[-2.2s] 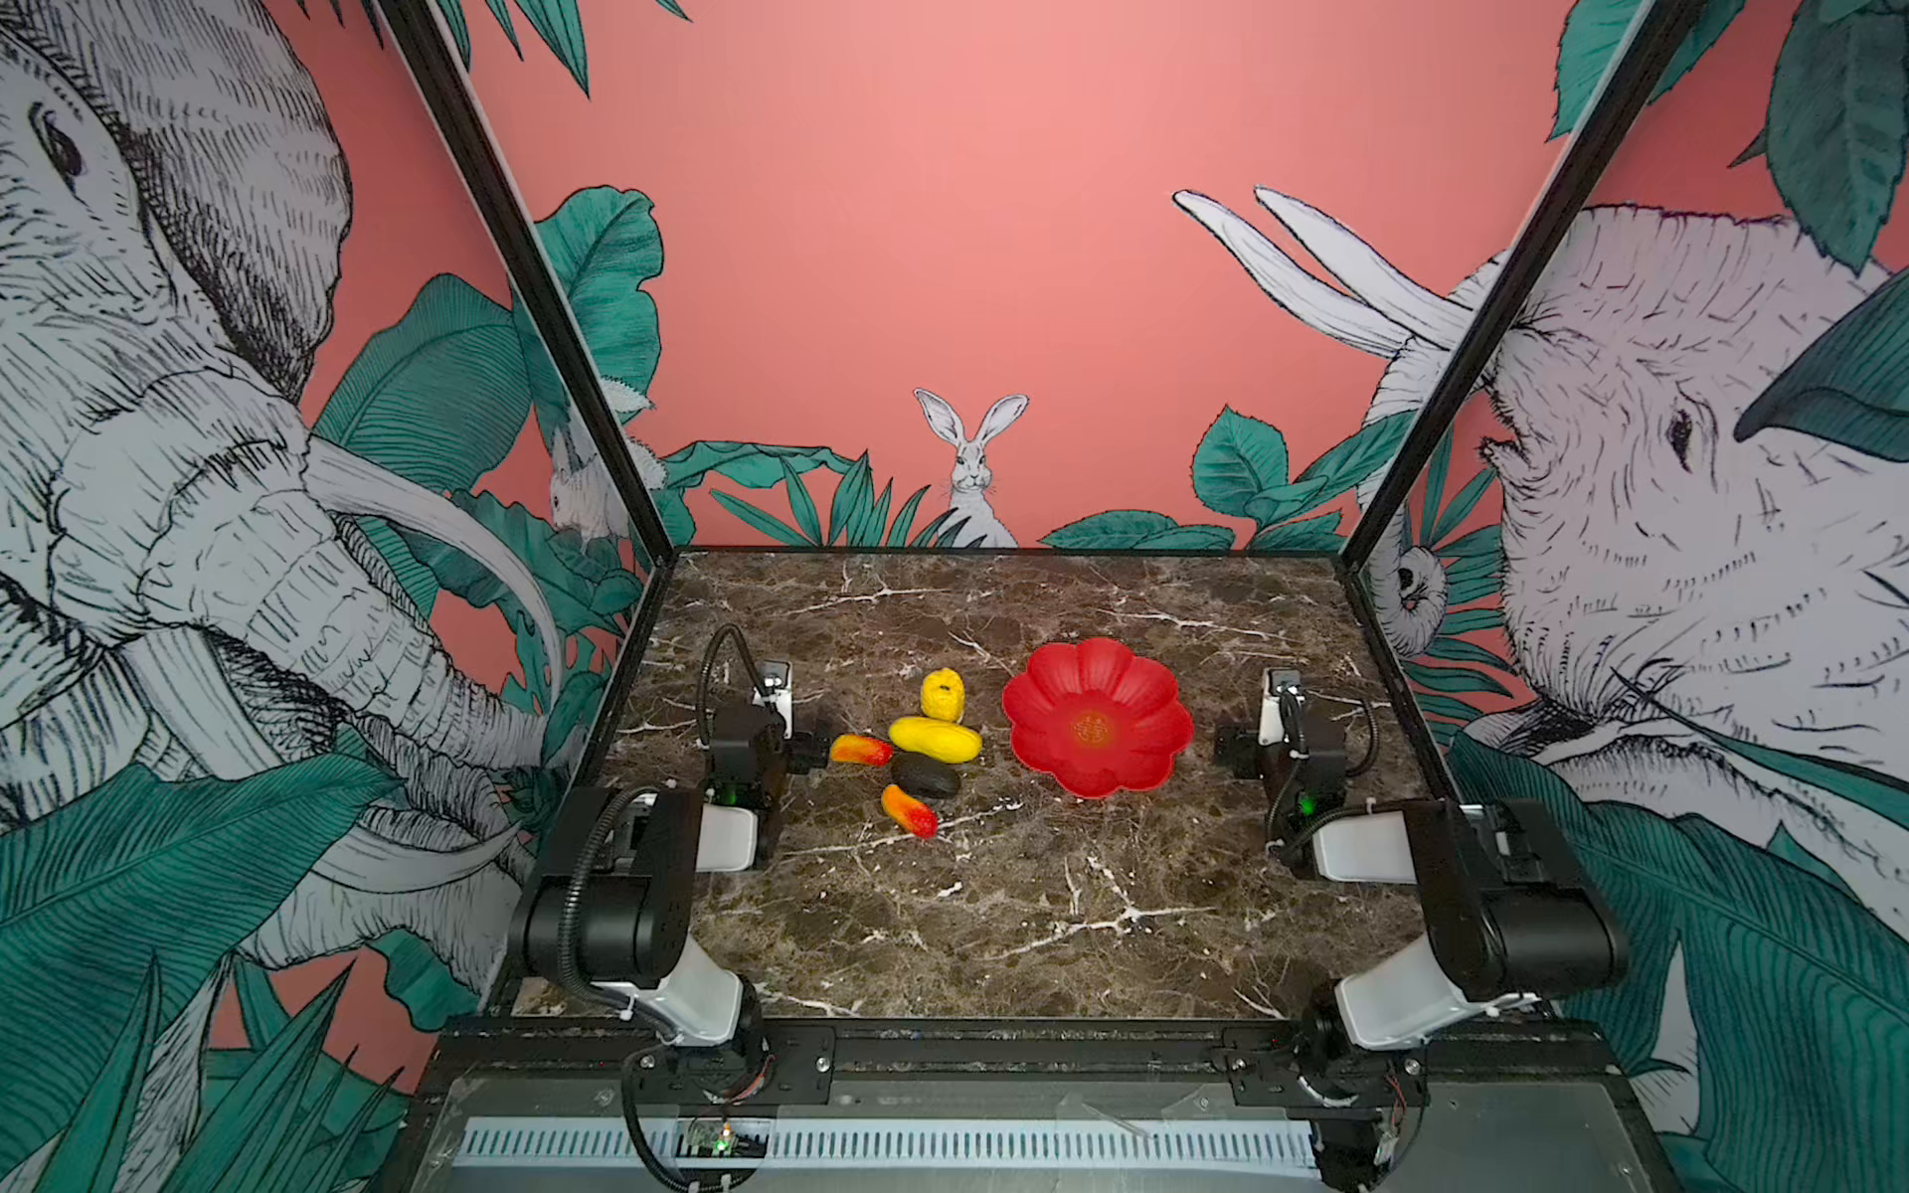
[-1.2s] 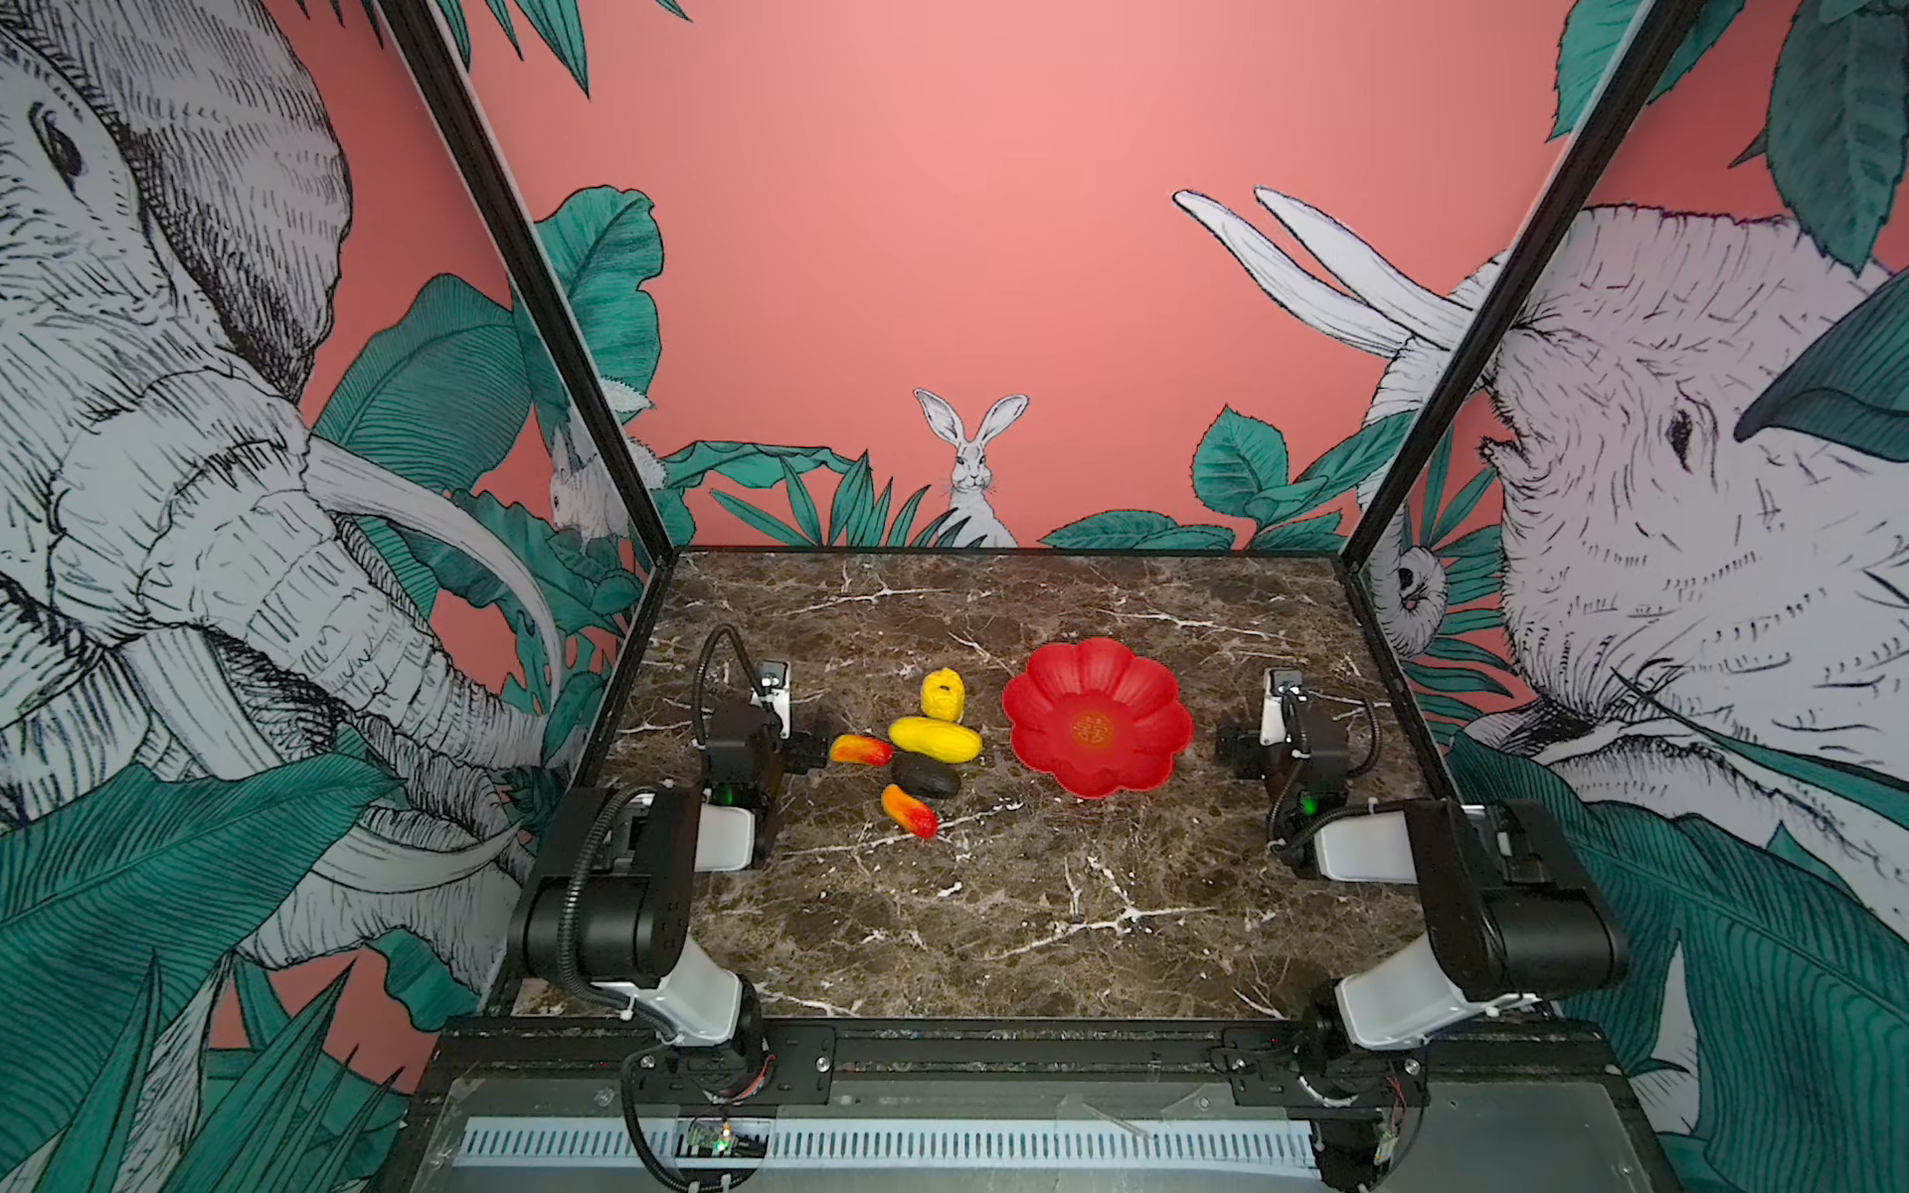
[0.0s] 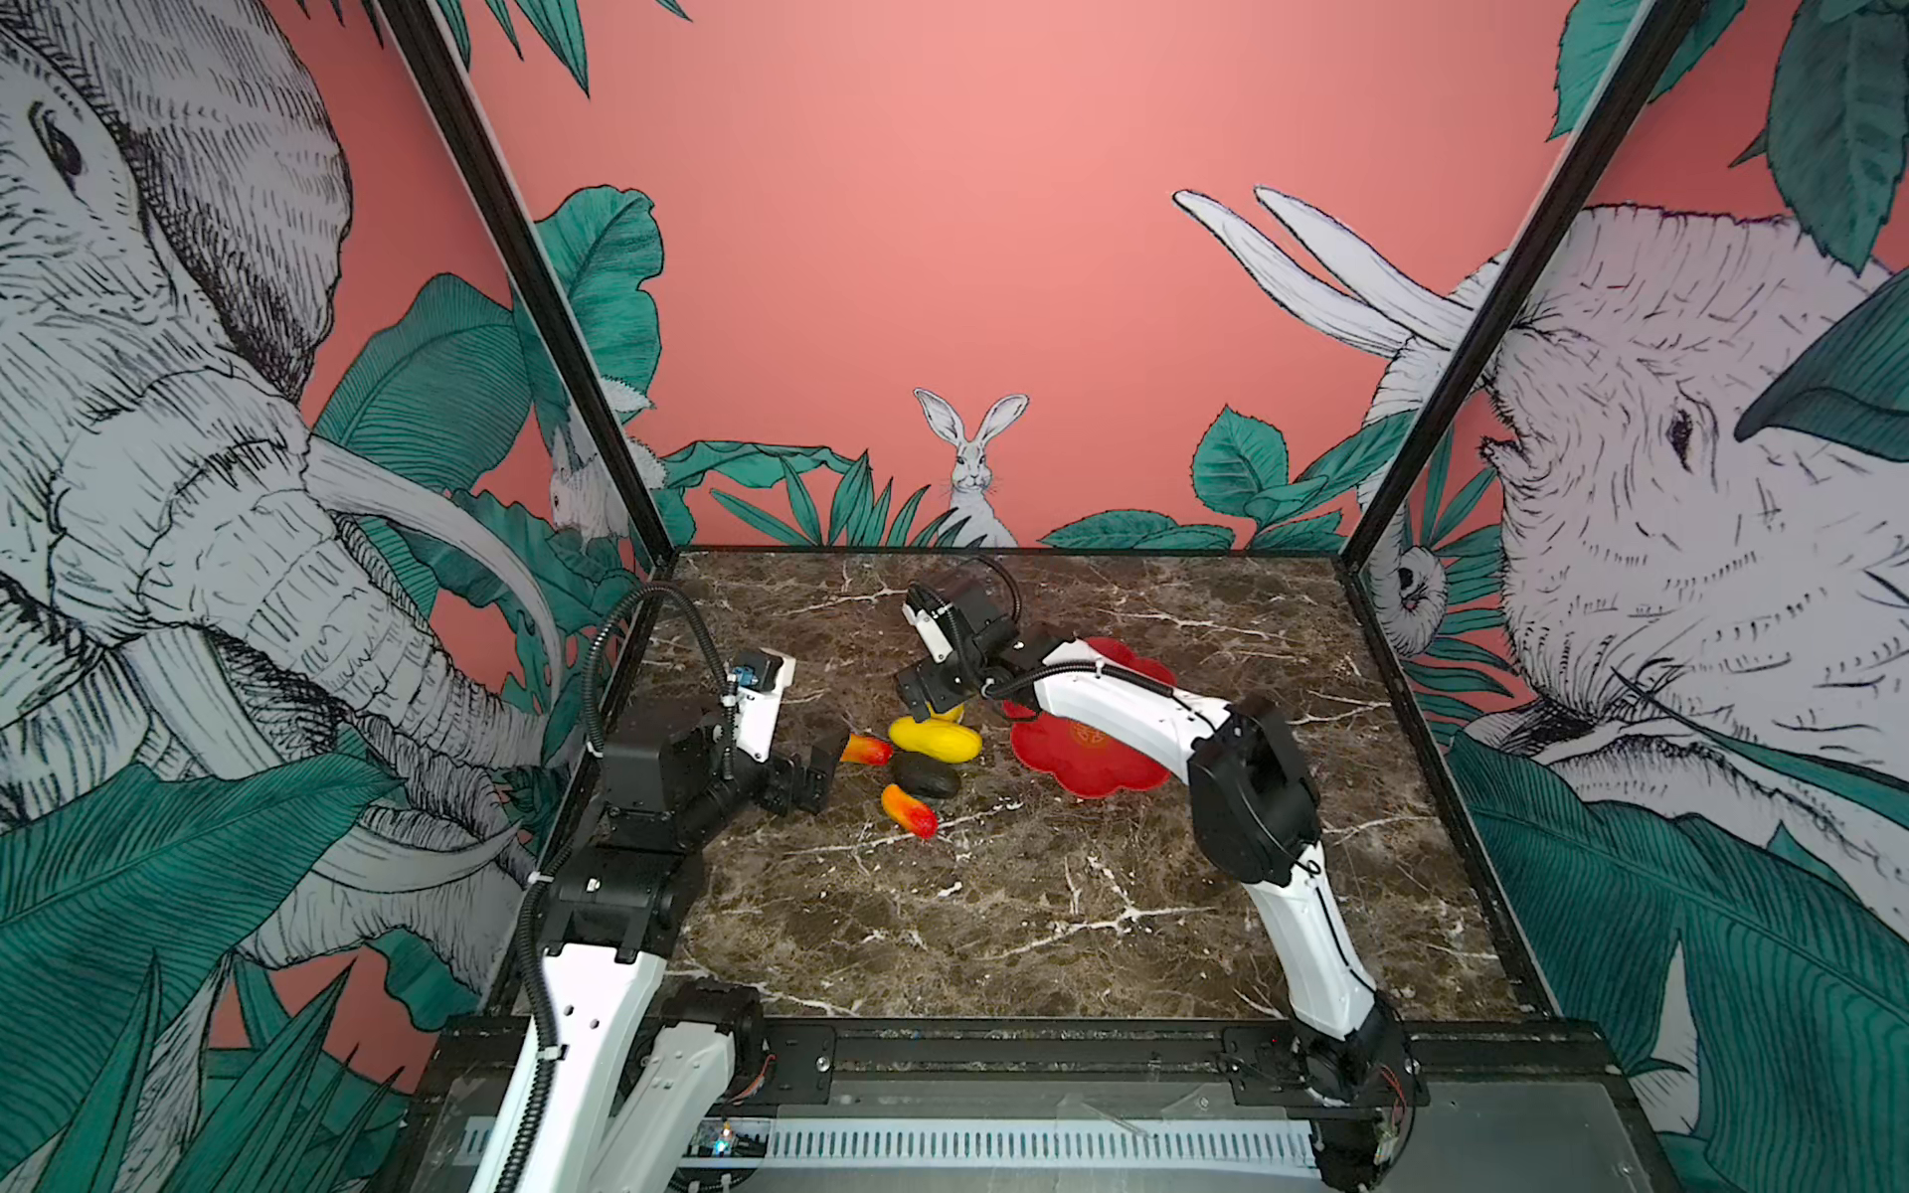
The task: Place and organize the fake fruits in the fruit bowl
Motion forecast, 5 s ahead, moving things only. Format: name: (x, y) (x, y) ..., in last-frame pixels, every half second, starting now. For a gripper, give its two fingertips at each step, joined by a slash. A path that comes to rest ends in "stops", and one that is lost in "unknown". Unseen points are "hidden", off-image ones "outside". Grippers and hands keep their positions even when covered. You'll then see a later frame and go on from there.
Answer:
round yellow fruit: (943, 695) hidden (959, 673) (1043, 650) (1102, 679) (1099, 699) (1102, 697) (1104, 695) hidden hidden hidden
long yellow fruit: (934, 740) (934, 740) (934, 740) (934, 740) (934, 740) (934, 740) (934, 740) (934, 740) (934, 740) (939, 732) (994, 713)
right gripper: (919, 716)/(943, 671) (924, 716)/(953, 680) (951, 693)/(967, 657) (1041, 673)/(1046, 629) (1094, 693)/(1111, 661) (1082, 708)/(1115, 683) (1031, 707)/(1069, 677) (948, 717)/(979, 681) (930, 748)/(955, 712) (933, 748)/(955, 716) (989, 730)/(1011, 701)

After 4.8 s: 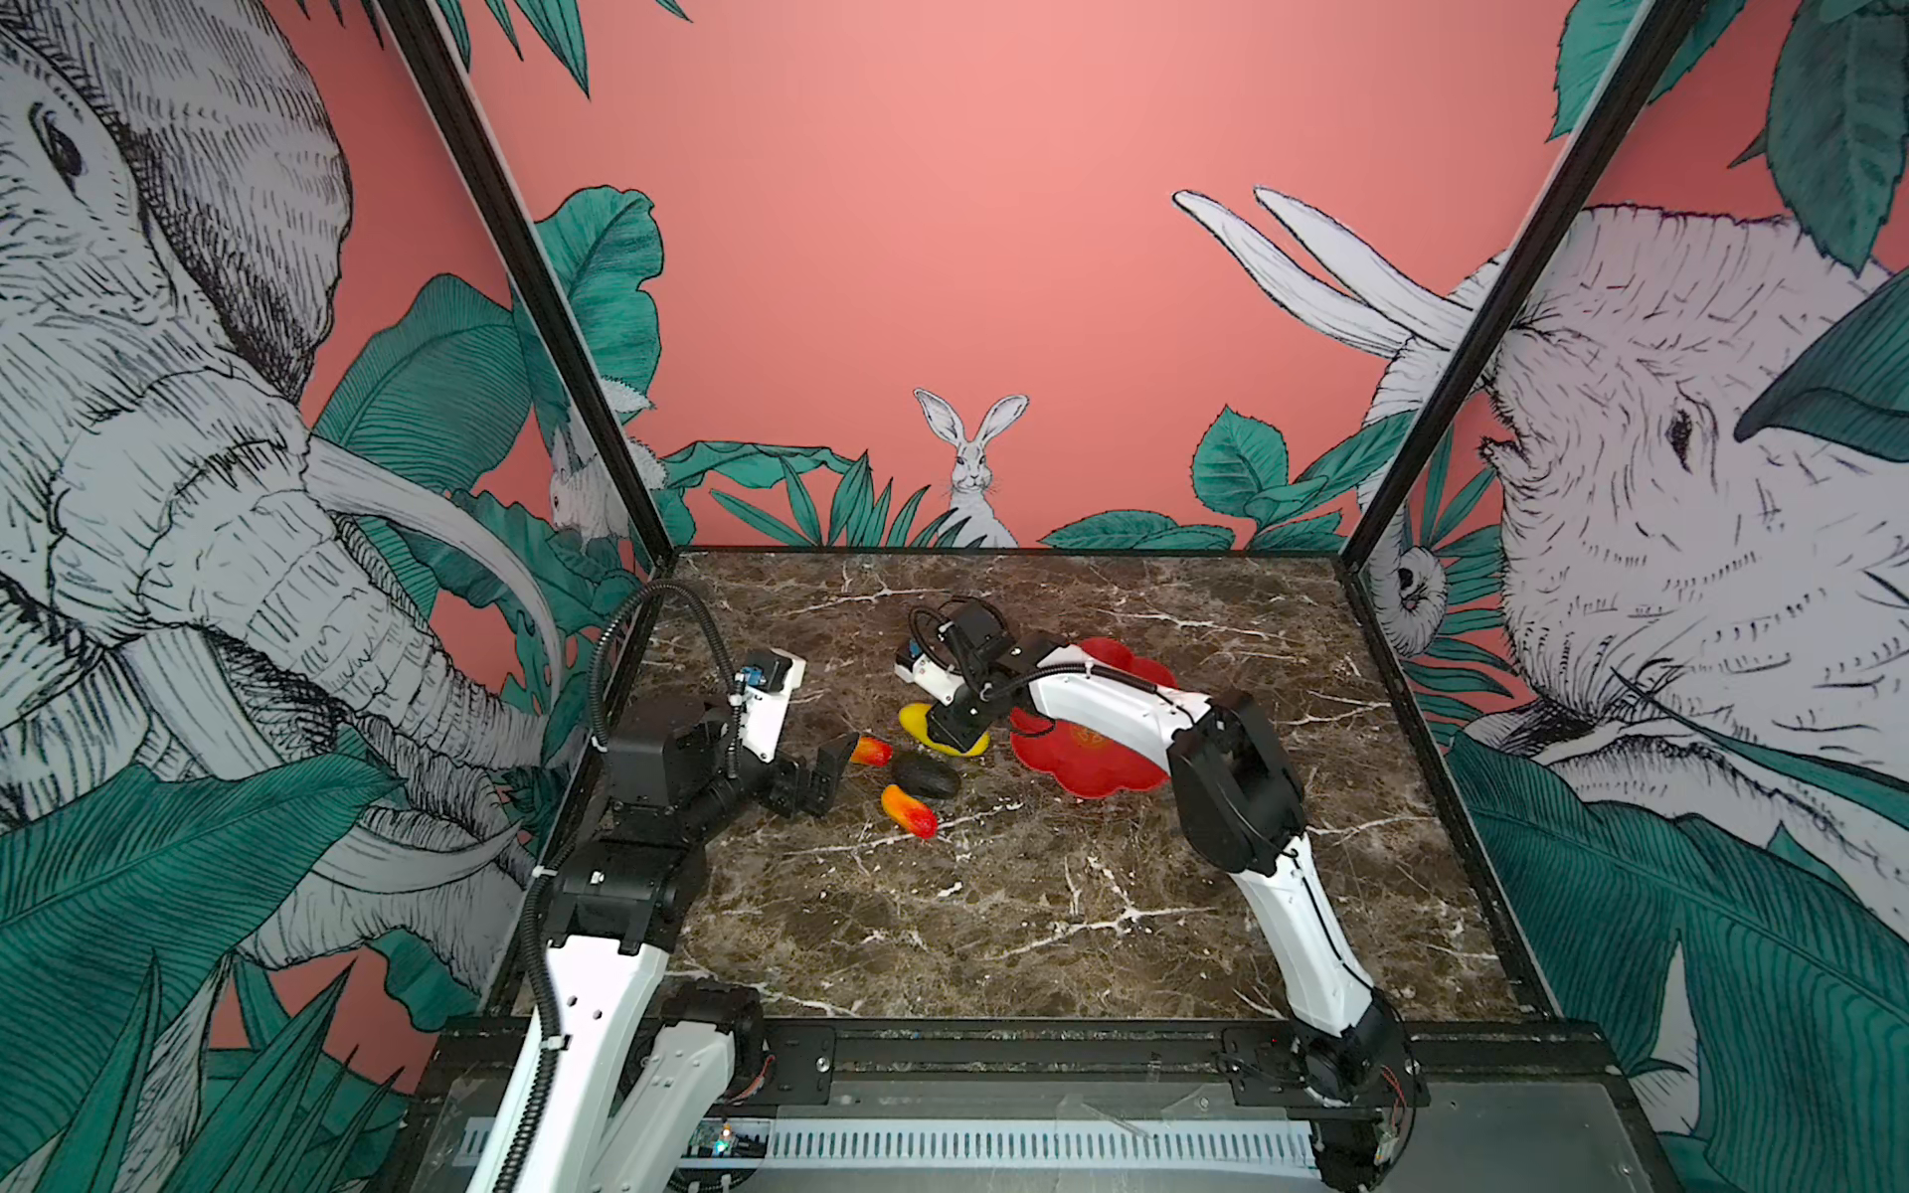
long yellow fruit: (943, 728) (1052, 695) (1141, 709) (1170, 721) (1162, 726) (1153, 730) (1143, 729) stops
right gripper: (937, 746)/(958, 716) (1048, 713)/(1072, 683) (1132, 725)/(1160, 697) (1158, 736)/(1187, 709) (1148, 739)/(1178, 714) (1138, 742)/(1168, 718) (1127, 741)/(1162, 719) (1074, 745)/(1110, 719) (994, 753)/(1026, 719) (943, 761)/(973, 724) (937, 769)/(968, 738)

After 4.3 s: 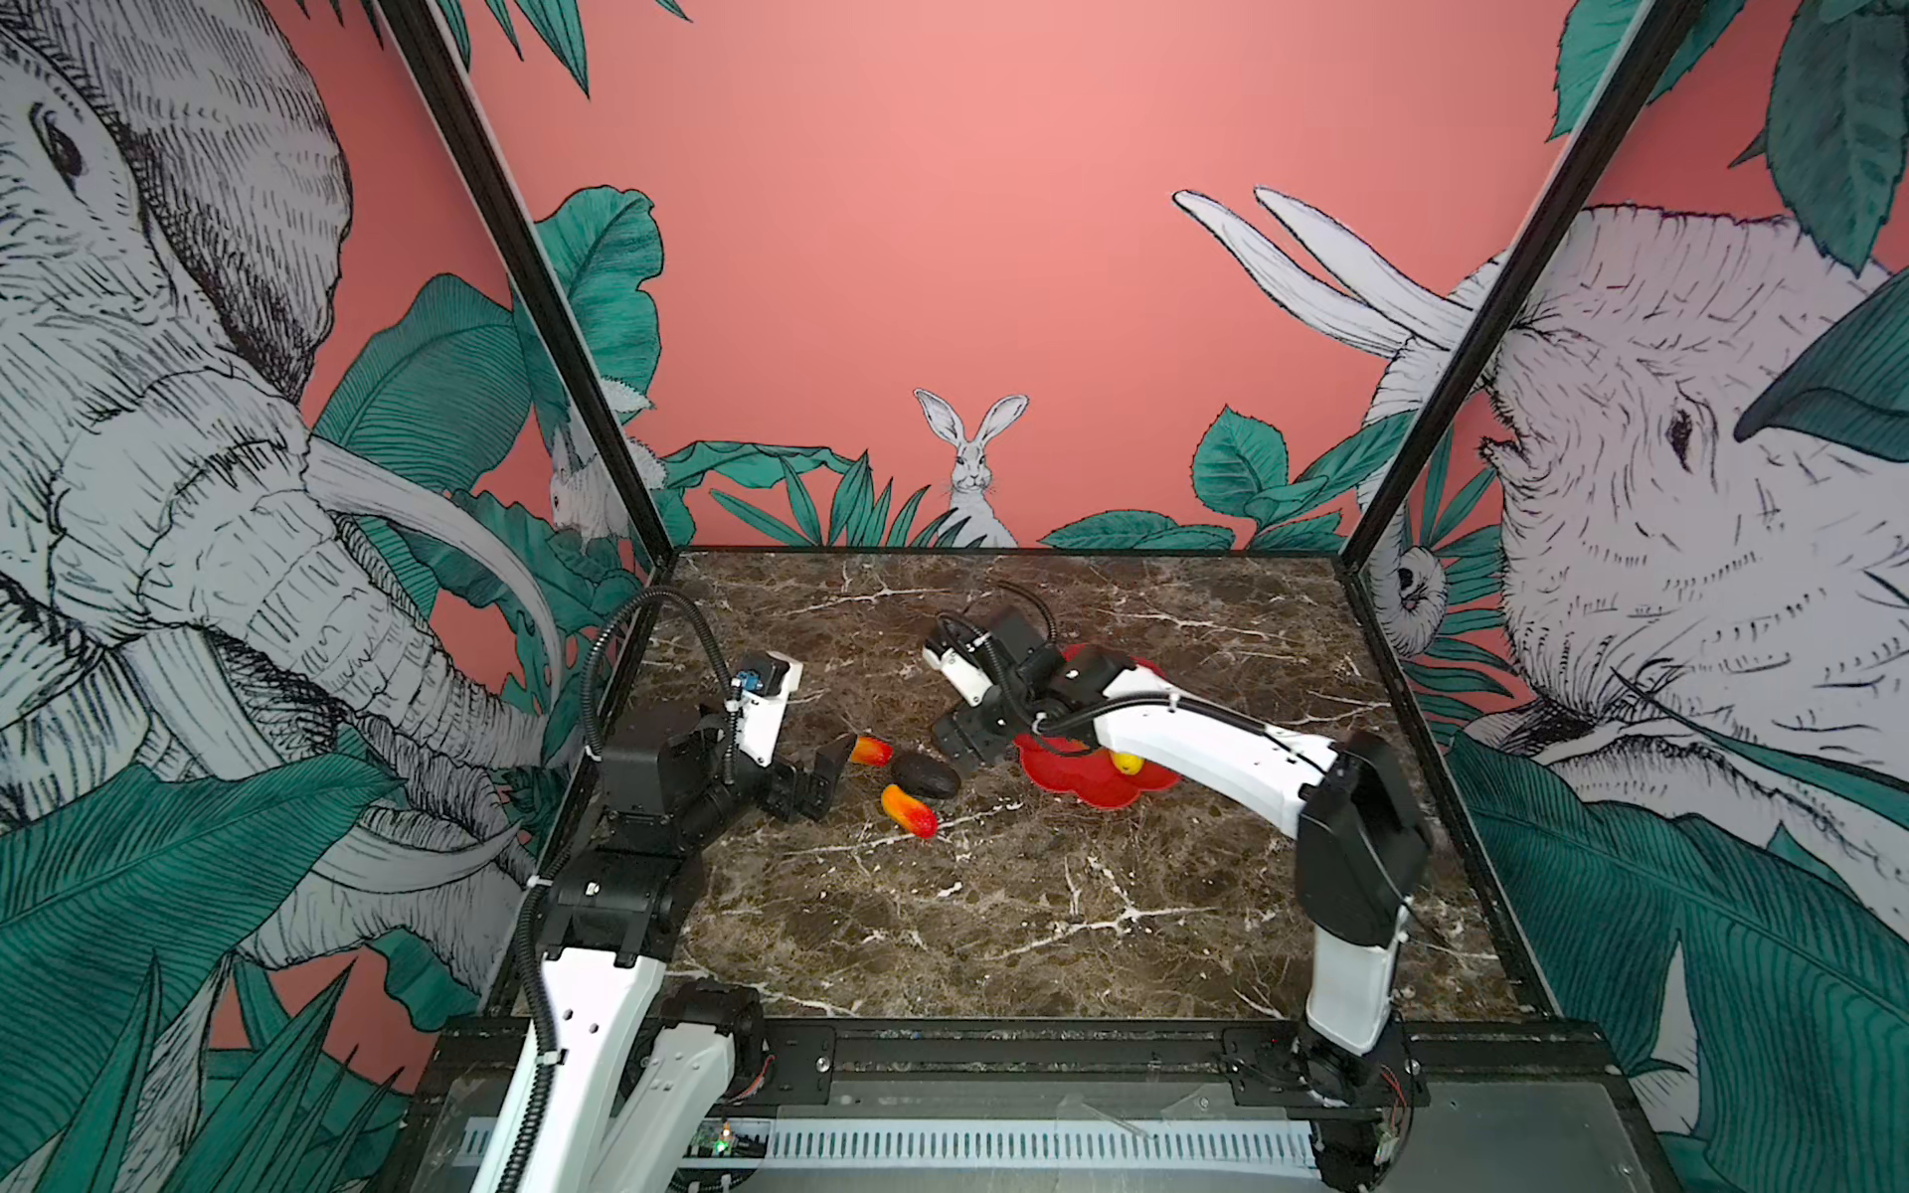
dark avocado: (925, 775) (931, 774) (937, 773) (943, 772) (1059, 725) (1081, 745) stops
right gripper: (946, 758)/(975, 719) (940, 766)/(970, 733) (934, 773)/(965, 747) (928, 781)/(961, 760) (1044, 734)/(1077, 719) (1064, 754)/(1099, 739) (1070, 759)/(1109, 743) (1071, 758)/(1115, 741) (1003, 758)/(1044, 728) (915, 808)/(954, 768) (892, 834)/(922, 801)

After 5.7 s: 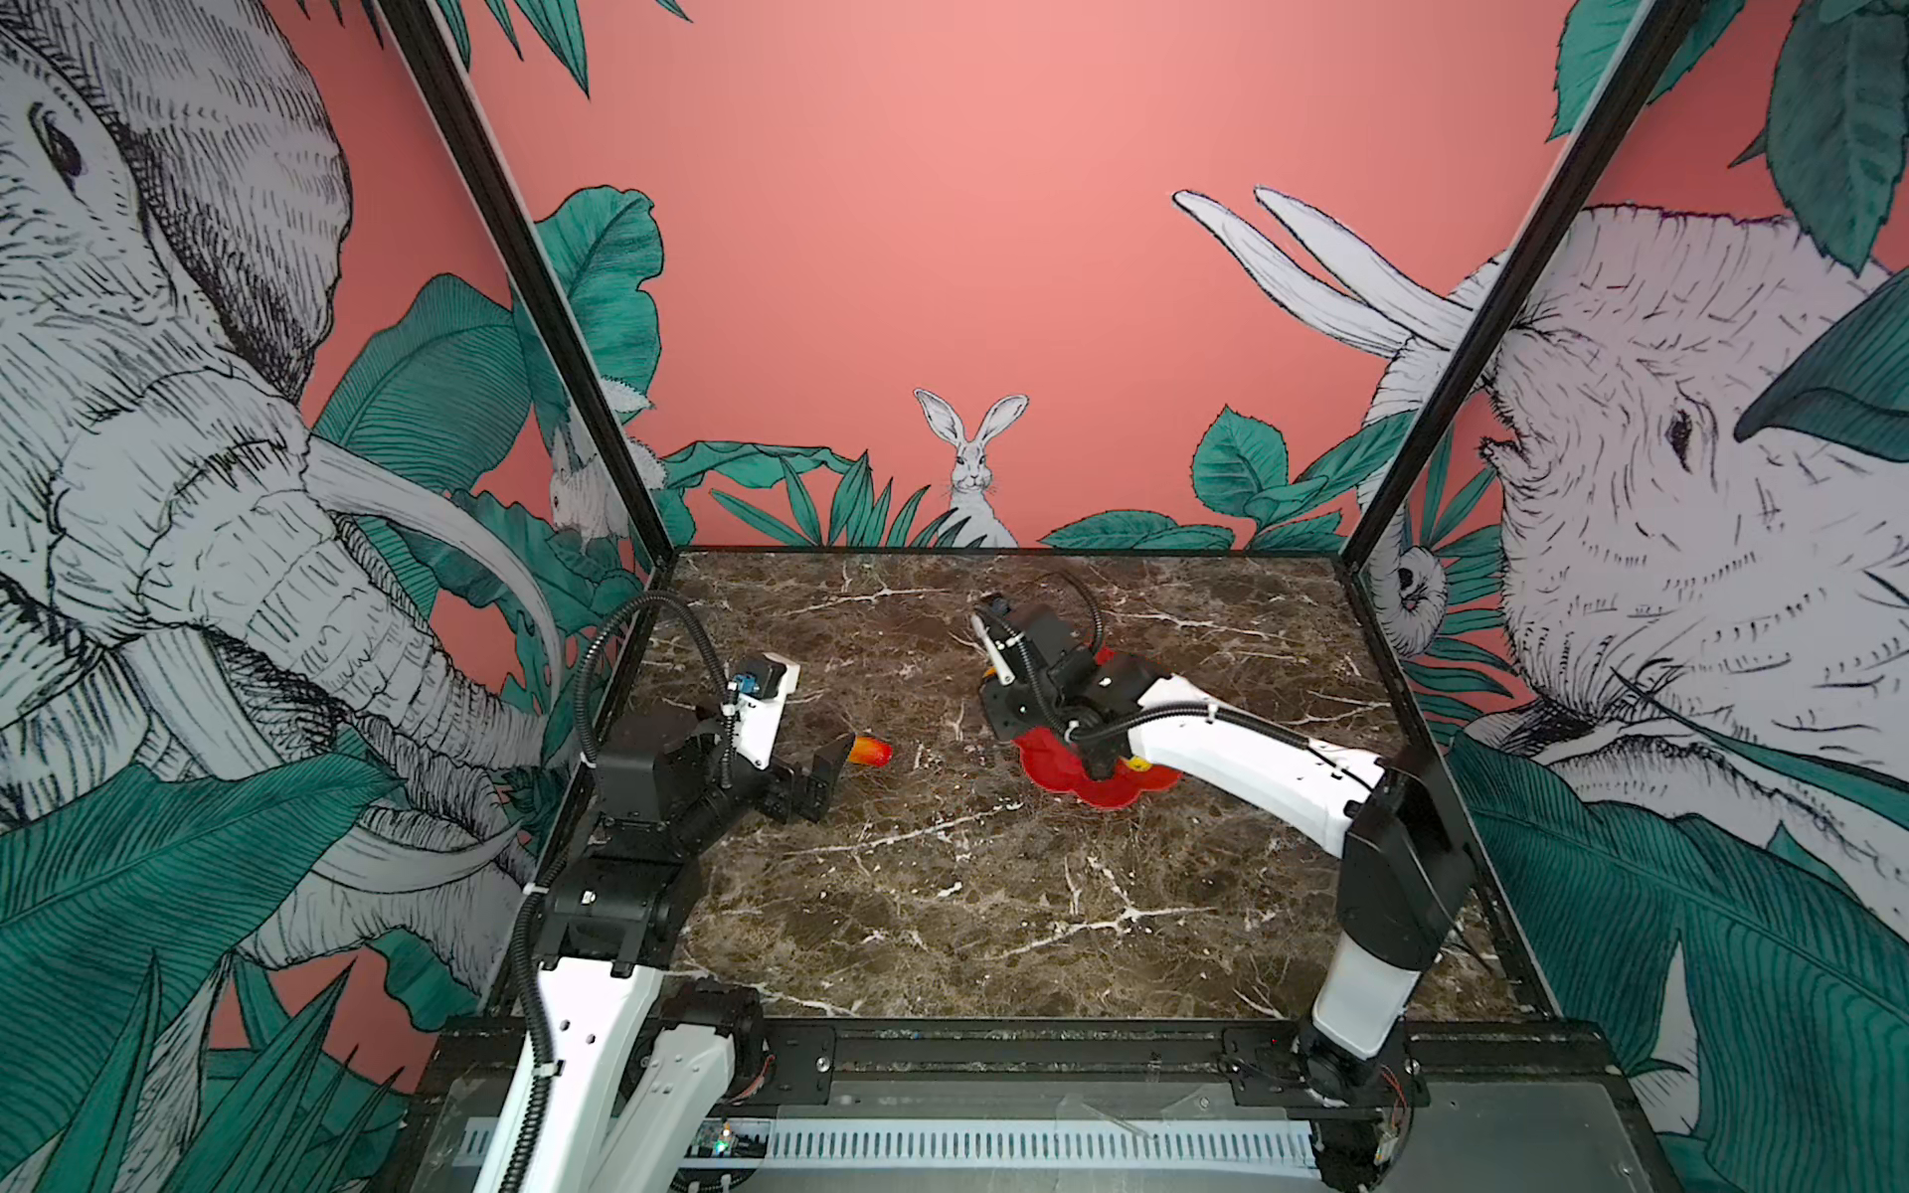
red-orange mango: (1008, 701) hidden hidden hidden hidden (1062, 728) (1062, 728) hidden hidden (1062, 728) (1062, 728)
red-orange mango: (862, 749) (862, 749) (862, 749) (862, 749) (862, 749) hidden (903, 738) (1020, 701) (1042, 741) stops
right gripper: (996, 722)/(1026, 701) (1028, 748)/(1058, 727) (1026, 753)/(1065, 728) (958, 758)/(994, 722) (867, 779)/(888, 737) (858, 774)/(879, 737) (901, 759)/(922, 733) (1017, 725)/(1044, 701) (1038, 761)/(1064, 734) (1053, 765)/(1073, 723) (1148, 773)/(1147, 722)

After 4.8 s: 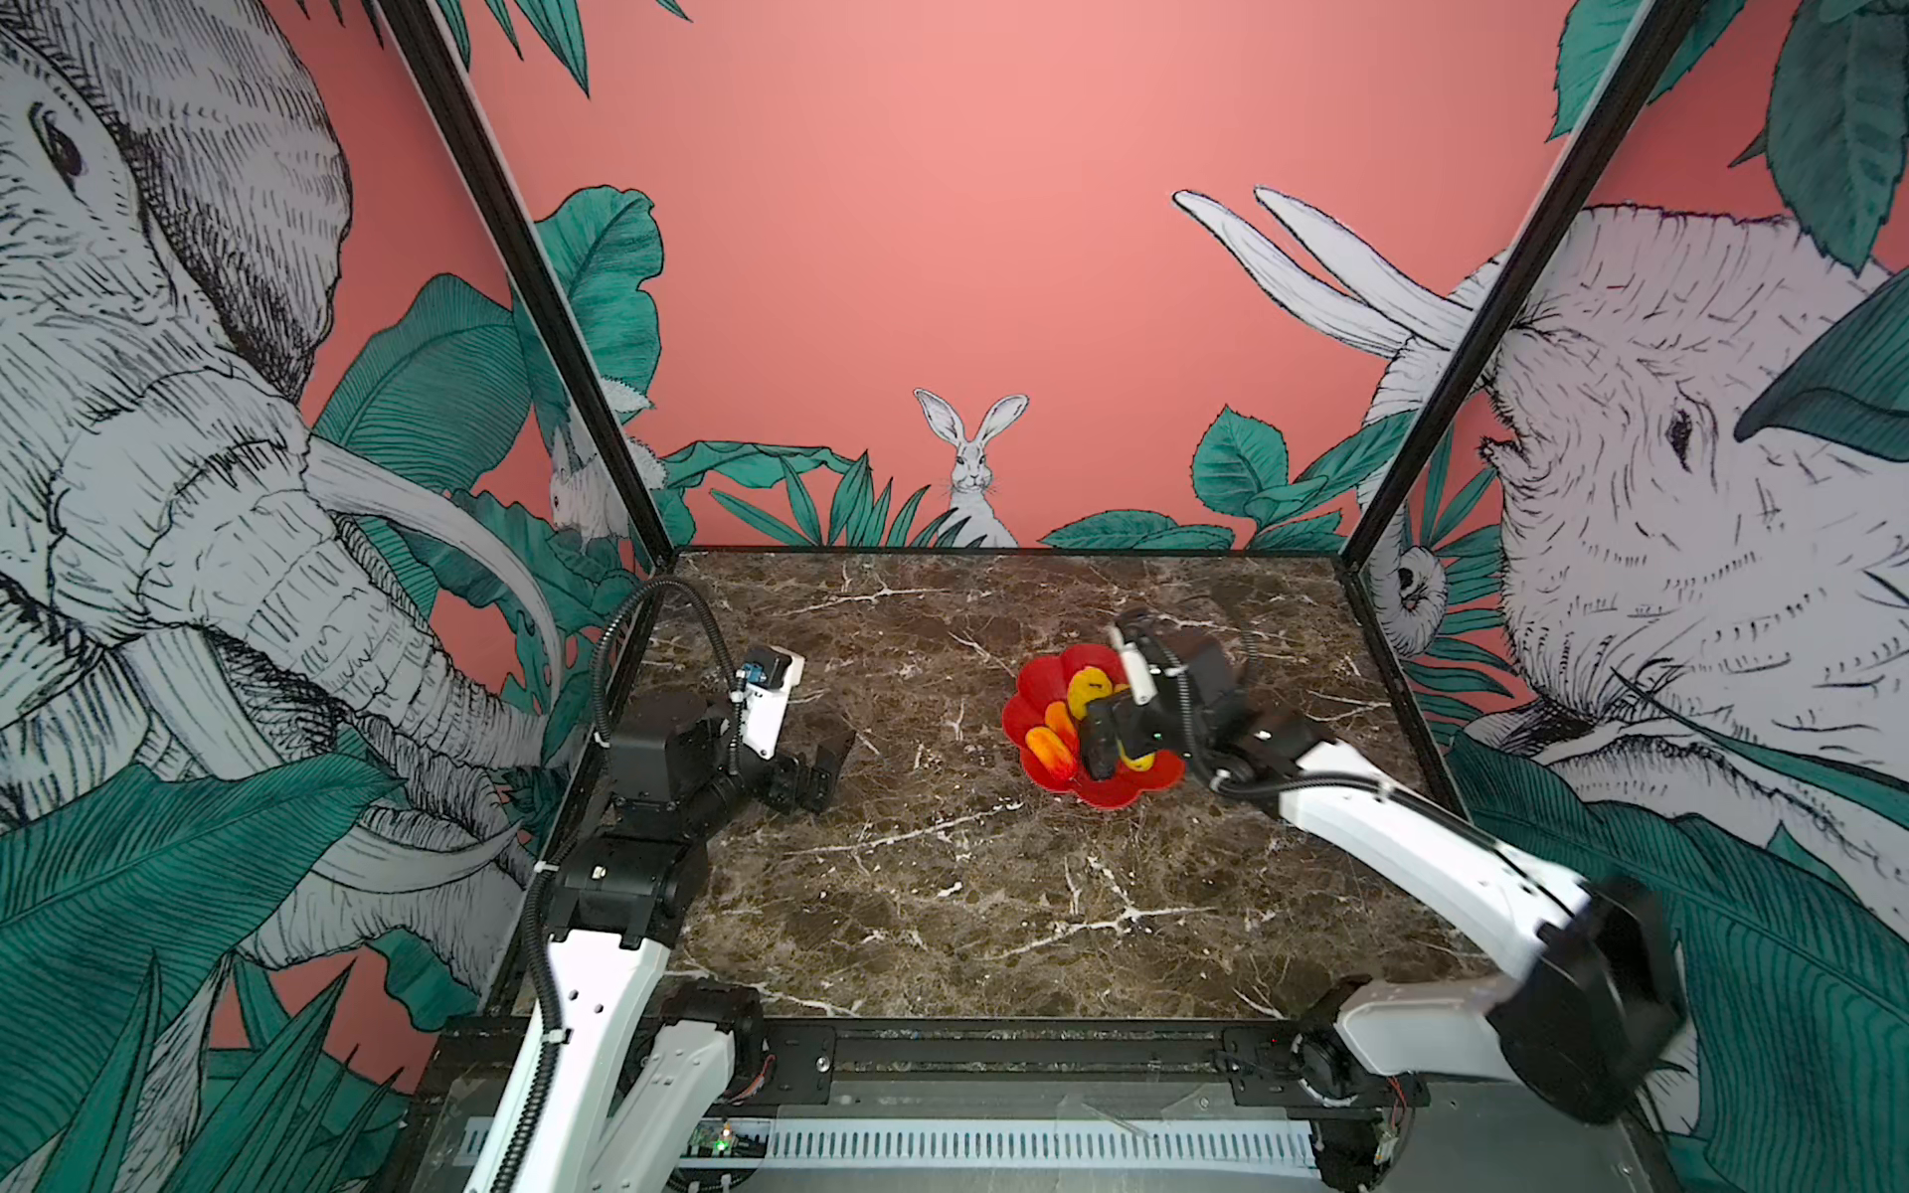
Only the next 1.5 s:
left gripper: (856, 731)/(829, 805) (820, 728)/(814, 778) stops
right gripper: (1098, 758)/(1101, 704) (1223, 796)/(1217, 749) (1229, 781)/(1225, 734) (1232, 772)/(1229, 725)

